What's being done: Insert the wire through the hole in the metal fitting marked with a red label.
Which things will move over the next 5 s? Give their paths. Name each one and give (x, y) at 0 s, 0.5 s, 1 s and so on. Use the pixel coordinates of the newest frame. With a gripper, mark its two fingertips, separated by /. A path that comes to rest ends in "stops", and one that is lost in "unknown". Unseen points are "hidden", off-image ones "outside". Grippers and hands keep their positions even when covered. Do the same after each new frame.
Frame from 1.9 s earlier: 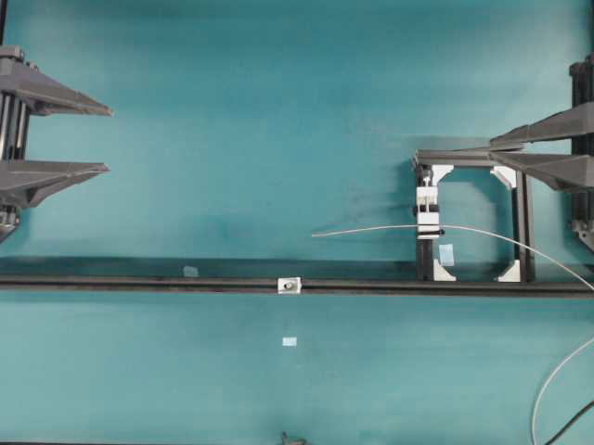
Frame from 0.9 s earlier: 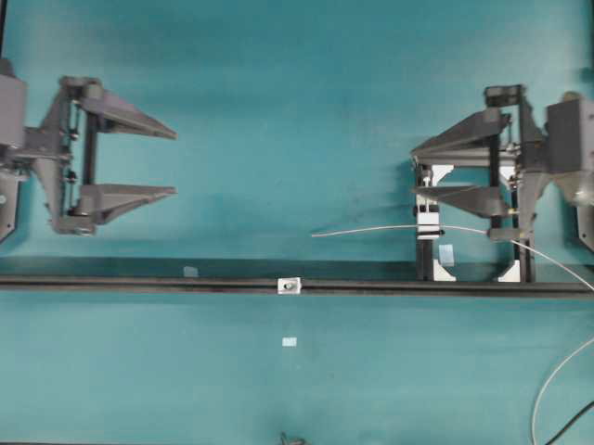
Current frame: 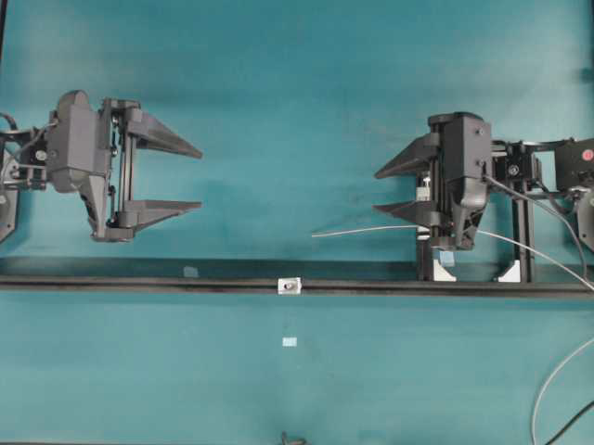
thin white wire: (506, 239) (506, 239) (506, 239) (506, 239) (506, 239) (505, 239) (505, 239) (506, 240) (513, 237) (526, 232) (534, 242)
robot's left gripper: (202, 155)/(200, 207) (204, 153)/(203, 205) (204, 147)/(204, 199) (203, 141)/(204, 193) (202, 139)/(203, 191) (201, 138)/(203, 189) (201, 137)/(203, 189) (201, 137)/(203, 188) (205, 133)/(208, 186) (195, 122)/(197, 178) (190, 171)/(183, 228)
robot's right gripper: (381, 210)/(385, 170) (369, 226)/(373, 186) (360, 230)/(365, 191) (359, 234)/(364, 196) (354, 231)/(358, 201) (356, 216)/(356, 216) (354, 215)/(354, 215) (358, 207)/(358, 207) (376, 193)/(376, 193) (398, 187)/(398, 187) (410, 205)/(410, 205)

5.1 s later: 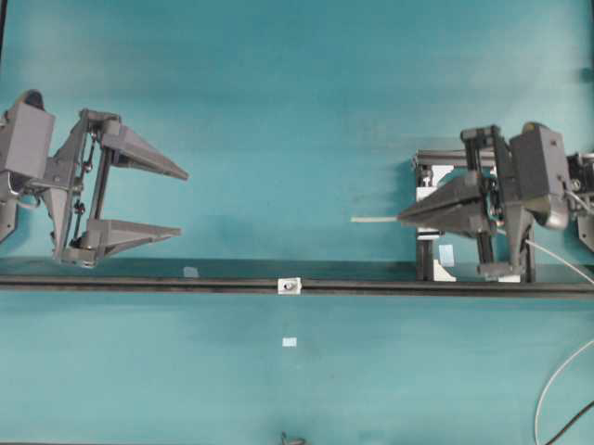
thin white wire: (536, 246) (535, 266) (532, 285) (529, 301) (526, 306) (529, 309) (531, 311) (527, 312) (523, 311) (518, 311) (513, 313)
robot's left gripper: (189, 178)/(181, 235) (190, 217)/(176, 273) (205, 242)/(191, 295) (218, 254)/(205, 304) (226, 262)/(215, 306) stops
robot's right gripper: (411, 215)/(411, 215) (397, 255)/(397, 255) (383, 273)/(383, 273) (376, 280)/(376, 280) (372, 279)/(372, 279) (377, 285)/(377, 285) (377, 287)/(377, 287) (373, 288)/(373, 288) (365, 284)/(365, 284) (358, 283)/(358, 283) (351, 287)/(351, 287)

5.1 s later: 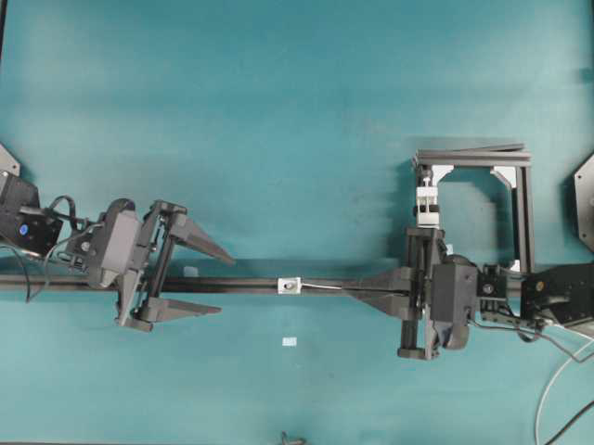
thin white wire: (512, 313) (509, 313) (505, 313) (500, 313) (492, 315) (487, 315) stops
robot's left gripper: (230, 262)/(218, 306) (230, 262)/(218, 306) (230, 262)/(218, 306) (231, 262)/(219, 306) (234, 264)/(222, 308) (236, 266)/(224, 309) (241, 261)/(231, 305) (248, 258)/(238, 301) (252, 254)/(243, 297) (257, 251)/(248, 294) (272, 259)/(264, 301)
robot's right gripper: (351, 287)/(351, 287) (348, 286)/(348, 286) (342, 285)/(342, 285) (332, 281)/(332, 281) (323, 280)/(323, 280) (312, 283)/(312, 283) stops

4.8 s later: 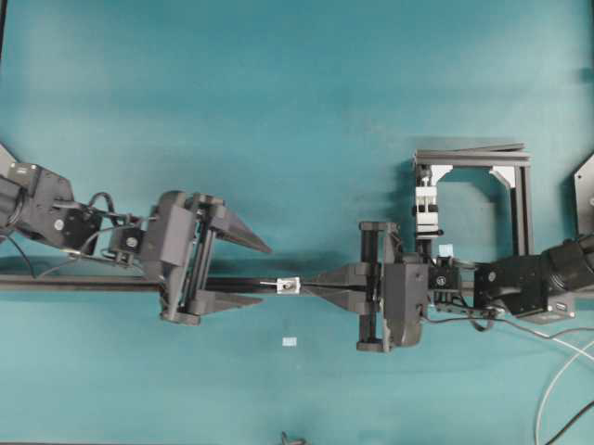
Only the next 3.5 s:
thin white wire: (484, 314) (484, 314) (484, 314) (484, 314) (484, 314) (483, 315) (473, 318) (447, 311)
robot's left gripper: (267, 255)/(259, 298) (274, 261)/(268, 301) (273, 276)/(270, 294) (272, 286)/(272, 286) (271, 286)/(271, 286) (271, 285)/(271, 285) (253, 280)/(253, 280) (194, 277)/(194, 277)
robot's right gripper: (309, 281)/(309, 281) (309, 280)/(309, 280) (309, 280)/(309, 280) (309, 280)/(309, 280) (309, 280)/(309, 280) (308, 288)/(309, 275) (309, 320)/(312, 262) (310, 322)/(313, 264)

